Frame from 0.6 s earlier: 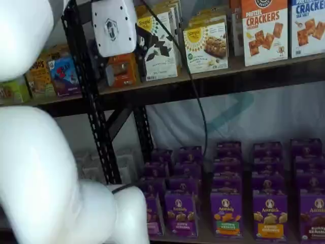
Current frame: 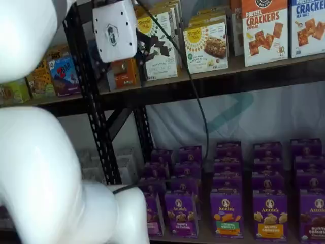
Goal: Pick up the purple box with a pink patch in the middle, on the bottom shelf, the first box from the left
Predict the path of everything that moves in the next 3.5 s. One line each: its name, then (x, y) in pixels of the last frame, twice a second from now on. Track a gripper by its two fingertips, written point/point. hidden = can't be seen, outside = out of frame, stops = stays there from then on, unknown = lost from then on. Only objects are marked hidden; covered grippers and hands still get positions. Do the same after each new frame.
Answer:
robot gripper: (110, 91)/(143, 87) (116, 113)/(147, 109) (121, 134)/(150, 131) (127, 156)/(154, 153) (130, 168)/(155, 166) (132, 180)/(157, 178) (134, 190)/(157, 188) (134, 195)/(156, 194)

